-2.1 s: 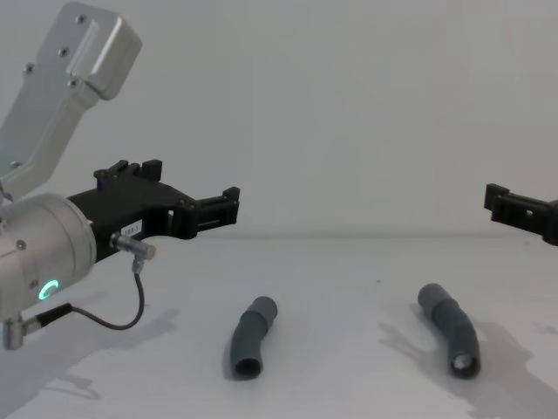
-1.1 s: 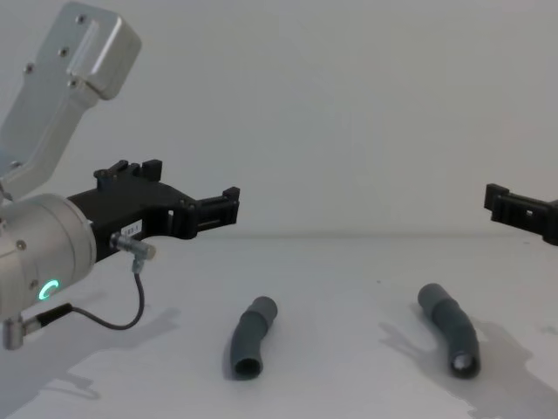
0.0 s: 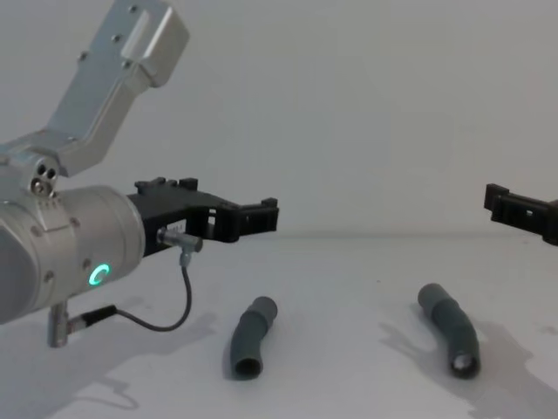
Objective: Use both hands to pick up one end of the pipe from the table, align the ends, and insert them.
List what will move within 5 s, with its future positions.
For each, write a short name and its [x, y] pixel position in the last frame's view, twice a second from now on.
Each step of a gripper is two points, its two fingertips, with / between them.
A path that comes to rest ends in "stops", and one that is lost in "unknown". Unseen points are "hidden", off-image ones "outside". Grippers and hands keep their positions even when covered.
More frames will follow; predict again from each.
robot's left gripper: [196, 186]/[271, 209] [199, 222]/[278, 247] [215, 244]/[293, 266] [230, 265]/[307, 280] [233, 276]/[310, 288] [237, 288]/[313, 305] [239, 295]/[313, 318] [230, 309]/[304, 332] [226, 316]/[293, 334] [243, 323]/[275, 330] [246, 326]/[272, 330]

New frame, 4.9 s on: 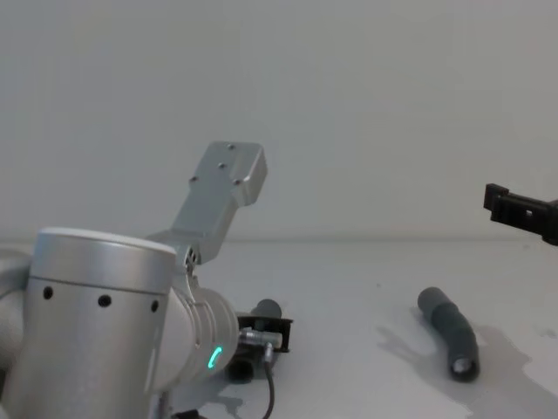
gray hose with white connector: [253, 337] [262, 313] [274, 264] [274, 227] [257, 208] [226, 198] [195, 191] [208, 194] [232, 204] [240, 211] [236, 218]
robot's left gripper: [246, 326]/[272, 330] [255, 306]/[280, 311] [273, 247]/[296, 252] [281, 210]/[300, 216] [270, 195]/[284, 202] [236, 191]/[242, 198] [209, 186]/[209, 191] [230, 189]/[231, 193] [253, 199]/[256, 204] [256, 207]/[260, 212] [251, 212]/[255, 216]
robot's right gripper: [489, 192]/outside [489, 192]/outside [489, 192]/outside [489, 192]/outside [482, 193]/outside [455, 212]/[529, 203] [434, 257]/[503, 248] [437, 286]/[504, 275] [434, 304]/[501, 291] [423, 307]/[488, 287] [428, 312]/[492, 289]

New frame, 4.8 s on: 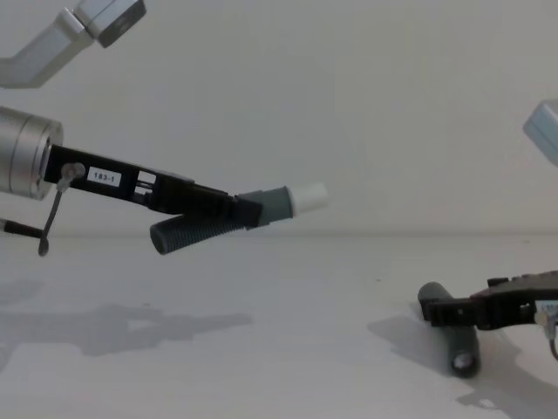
gray hose with white connector: [239, 216] [231, 221] [226, 225] [220, 226] [214, 230] [215, 231] [224, 229] [234, 226] [225, 227] [217, 230] [214, 232]
gray corrugated hose: [453, 328] [453, 328] [453, 328] [455, 328] [456, 326] [463, 317] [452, 296] [442, 275] [437, 266] [446, 269] [462, 278]
robot's left gripper: [254, 210]/[258, 215] [246, 215]/[250, 219] [241, 219]/[245, 223] [235, 219]/[239, 223] [229, 222]/[233, 226] [231, 223]/[235, 228] [248, 220]/[251, 225] [254, 218]/[256, 223] [244, 220]/[244, 226] [235, 224]/[233, 230] [236, 227]/[232, 233]
robot's right gripper: [424, 307]/[488, 285] [430, 316]/[495, 294] [422, 320]/[488, 298] [423, 329]/[475, 310] [438, 324]/[458, 316] [444, 312]/[459, 306] [433, 287]/[446, 279] [420, 272]/[431, 261] [419, 268]/[426, 254] [429, 276]/[431, 256] [453, 288]/[449, 264]

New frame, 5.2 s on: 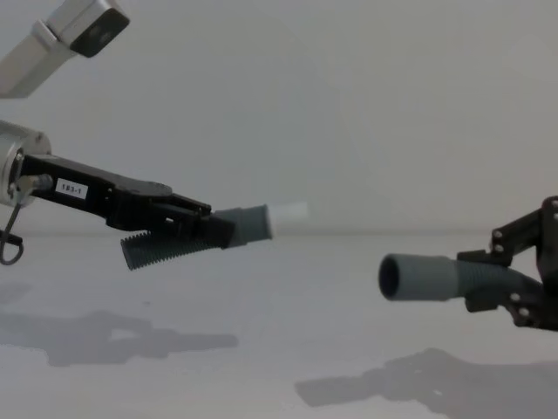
gray hose with white connector: [214, 233] [213, 231] [230, 237] [247, 242] [253, 248] [257, 253] [262, 257] [269, 261] [276, 265] [280, 266] [284, 267]
gray corrugated hose: [470, 282] [487, 289] [477, 276] [466, 263] [463, 258] [461, 255] [459, 252] [457, 252] [455, 252] [453, 251] [451, 249]
robot's left gripper: [236, 228]/[231, 234] [235, 227]/[229, 232] [249, 226]/[245, 232] [269, 235]/[266, 241] [268, 241]/[266, 247] [271, 245]/[269, 251] [282, 253]/[281, 259] [289, 259]/[288, 265] [294, 261]/[293, 266] [296, 263]/[296, 269] [302, 264]/[301, 269]
robot's right gripper: [465, 293]/[458, 268] [481, 298]/[472, 271] [462, 279]/[456, 253] [452, 269]/[448, 245] [455, 266]/[451, 242] [451, 263]/[448, 240] [447, 260]/[444, 237] [445, 259]/[442, 236] [444, 260]/[440, 237] [442, 259]/[439, 237] [439, 257]/[436, 234]

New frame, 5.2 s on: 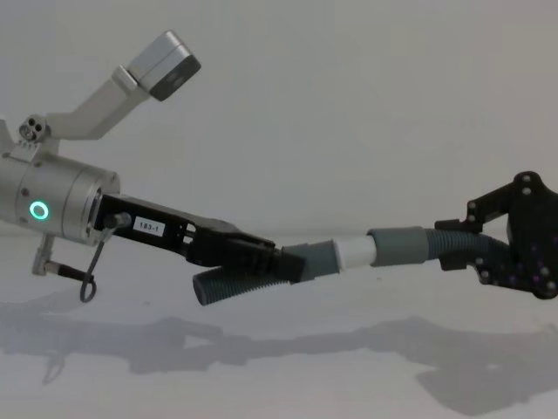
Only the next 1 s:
gray hose with white connector: [286, 267] [292, 267] [297, 267]

